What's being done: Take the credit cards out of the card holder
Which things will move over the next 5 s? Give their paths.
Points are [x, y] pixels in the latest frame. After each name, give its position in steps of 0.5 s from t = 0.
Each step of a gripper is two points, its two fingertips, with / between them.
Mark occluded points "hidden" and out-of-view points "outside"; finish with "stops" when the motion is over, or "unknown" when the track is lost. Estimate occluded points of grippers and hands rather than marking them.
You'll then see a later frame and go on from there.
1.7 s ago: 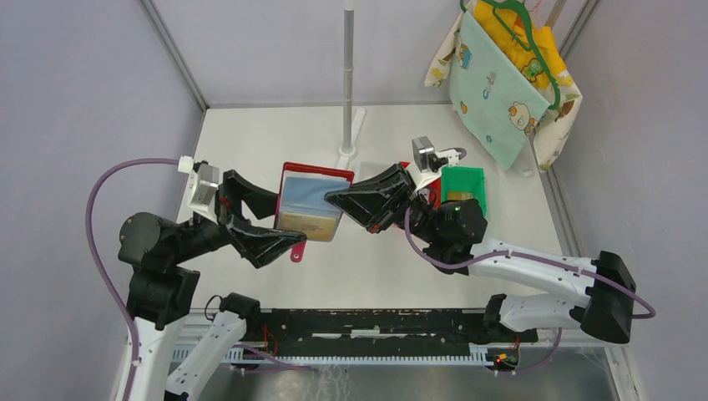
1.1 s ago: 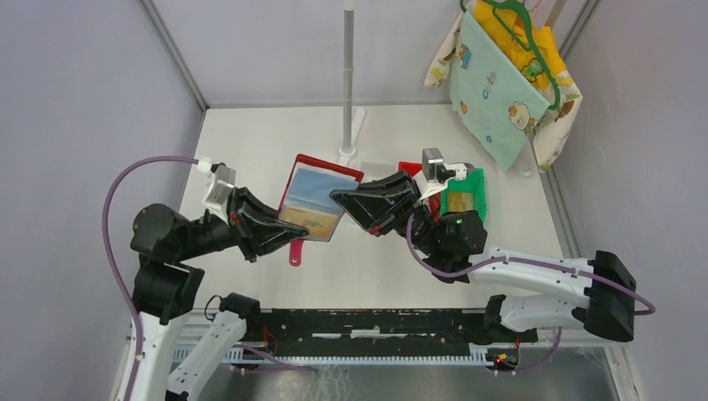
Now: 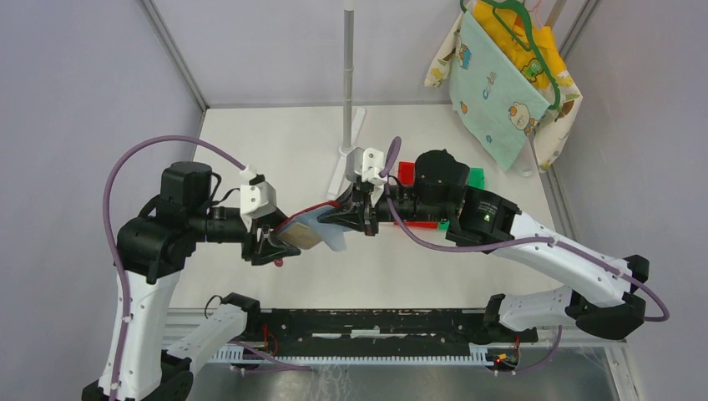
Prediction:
red card holder with blue sleeves: [313, 226] [317, 226] [321, 226] [329, 210] [327, 219] [332, 230] [337, 236] [339, 238] [341, 219] [340, 207] [340, 208]
gold credit card: [298, 235] [293, 233] [301, 230] [313, 212] [313, 222] [316, 233] [318, 238] [320, 241] [327, 217] [326, 206] [327, 207]
robot's left gripper: [299, 227]/[302, 248] [300, 223]/[306, 253] [307, 239]/[307, 243] [312, 226]/[312, 229] [307, 238]/[307, 240] [312, 244]/[312, 247] [308, 237]/[309, 261] [316, 242]/[315, 247] [321, 224]/[321, 224] [320, 212]/[320, 212] [322, 212]/[322, 212]
robot's right gripper: [318, 214]/[318, 213] [326, 215]/[326, 215] [337, 215]/[337, 213] [345, 204]/[353, 168] [332, 214]/[346, 180] [307, 225]/[307, 195] [310, 224]/[309, 222] [313, 230]/[313, 228] [349, 197]/[352, 173] [337, 220]/[339, 210] [339, 220]/[340, 210]

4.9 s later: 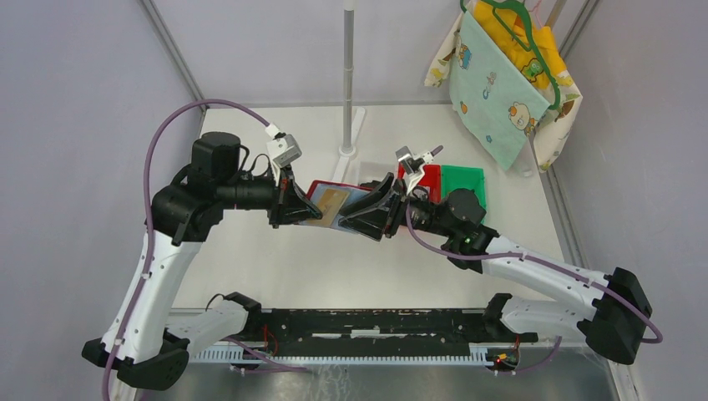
red card holder with blue sleeves: [340, 207] [341, 212] [339, 212] [335, 211] [337, 214] [338, 217] [339, 219] stops
gold credit card: [327, 206] [327, 210] [327, 212] [326, 212] [331, 216] [335, 220] [337, 221] [337, 225] [337, 226] stops
robot's left gripper: [322, 212]/[322, 212] [322, 217]/[322, 217] [321, 220]/[321, 220] [321, 217]/[322, 221] [326, 225]/[325, 234] [325, 229]/[325, 230] stops
robot's right gripper: [339, 220]/[340, 210] [339, 224]/[339, 212] [338, 224]/[339, 213] [334, 217]/[333, 214] [342, 217]/[342, 217] [347, 220]/[347, 220] [348, 222]/[348, 222] [347, 223]/[347, 223] [348, 225]/[348, 225] [346, 222]/[346, 220] [354, 225]/[354, 225]

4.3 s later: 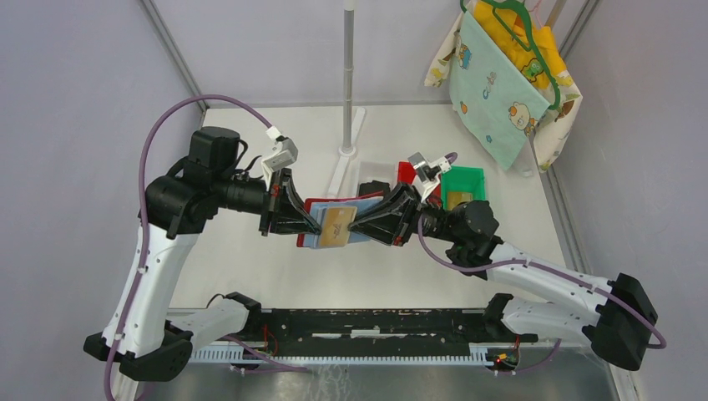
red card holder with blue sleeves: [341, 222] [342, 223] [343, 224] [343, 223] [342, 222] [341, 218] [337, 191] [335, 191] [341, 207] [346, 219] [347, 218]
gold credit card: [337, 226] [341, 227] [344, 228] [350, 227] [355, 225] [364, 219] [397, 188] [453, 176] [461, 196] [463, 208] [460, 205]
robot's left gripper: [322, 229]/[322, 229] [321, 230]/[321, 230] [322, 230]/[322, 230] [322, 231]/[322, 231] [321, 230]/[321, 230] [321, 227]/[321, 227] [322, 200]/[322, 200] [320, 200]/[320, 200] [324, 214]/[324, 214] [320, 228]/[320, 228] [321, 228]/[321, 228]
robot's right gripper: [349, 224]/[348, 220] [349, 222]/[349, 222] [356, 225]/[356, 225] [354, 224]/[354, 224] [359, 222]/[359, 222] [376, 212]/[376, 212] [409, 182]/[409, 182] [463, 173]/[463, 173] [477, 192]/[477, 192] [467, 203]/[467, 203] [465, 185]/[479, 188]

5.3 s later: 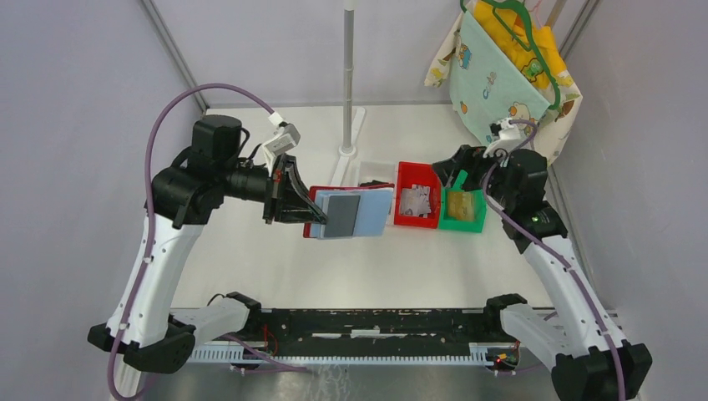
red card holder with blue sleeves: [348, 212] [339, 222] [332, 228] [329, 231] [329, 231] [330, 230] [329, 228] [328, 223] stops
robot's left gripper: [328, 218]/[328, 218] [319, 230]/[319, 230] [315, 234]/[315, 234] [312, 237]/[312, 237] [311, 235]/[311, 240] [314, 236]/[314, 236] [313, 230]/[313, 230] [311, 225]/[312, 229] [313, 208]/[317, 227] [311, 214]/[314, 232] [312, 221]/[313, 238]
robot's right gripper: [434, 164]/[460, 162] [389, 204]/[388, 170] [341, 240]/[338, 201] [327, 240]/[323, 208] [327, 233]/[327, 233] [330, 236]/[329, 232] [343, 244]/[339, 225] [338, 223]/[338, 223] [333, 219]/[333, 219] stops

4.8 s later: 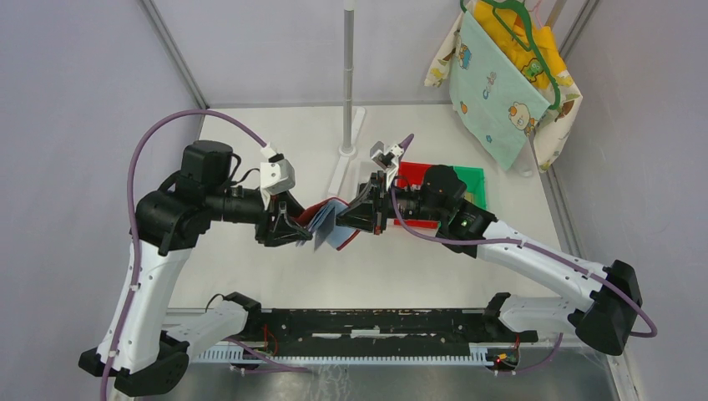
robot's left gripper: [311, 218]/[313, 235] [309, 209]/[314, 225] [299, 183]/[307, 195] [309, 206]/[314, 225] [310, 222]/[310, 224] [308, 226]/[308, 228] [307, 234]/[307, 235] [308, 224]/[310, 251] [310, 236]/[310, 248] [312, 223]/[314, 232] [318, 213]/[321, 218]
robot's right gripper: [333, 218]/[333, 218] [330, 216]/[330, 216] [330, 220]/[330, 219] [332, 231]/[332, 231] [334, 235]/[333, 221] [348, 207]/[356, 169] [318, 232]/[316, 207] [308, 225]/[308, 225] [310, 226]/[310, 226] [333, 205]/[337, 182] [340, 217]/[345, 201]

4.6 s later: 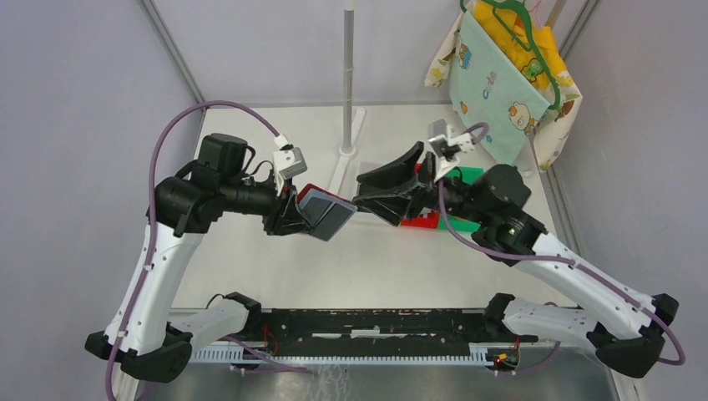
red card holder with blue sleeves: [323, 212] [324, 217] [326, 222] [326, 226] [326, 226] [328, 218] [334, 206] [338, 205] [331, 207] [323, 210] [321, 211]
robot's left gripper: [313, 219]/[316, 227] [318, 216]/[320, 220] [314, 234]/[314, 237] [310, 214]/[314, 245] [309, 226]/[310, 235] [310, 229]/[311, 230] [324, 211]/[325, 211] [327, 211]/[327, 212] [325, 217]/[325, 218] [321, 221]/[322, 226] [321, 227]/[321, 230]
robot's right gripper: [352, 196]/[356, 176] [340, 215]/[349, 193] [328, 219]/[329, 184] [315, 212]/[315, 212] [314, 209]/[314, 209] [312, 216]/[314, 197] [351, 217]/[351, 201] [339, 224]/[339, 216] [334, 224]/[332, 215] [323, 222]/[323, 220] [331, 221]/[331, 221]

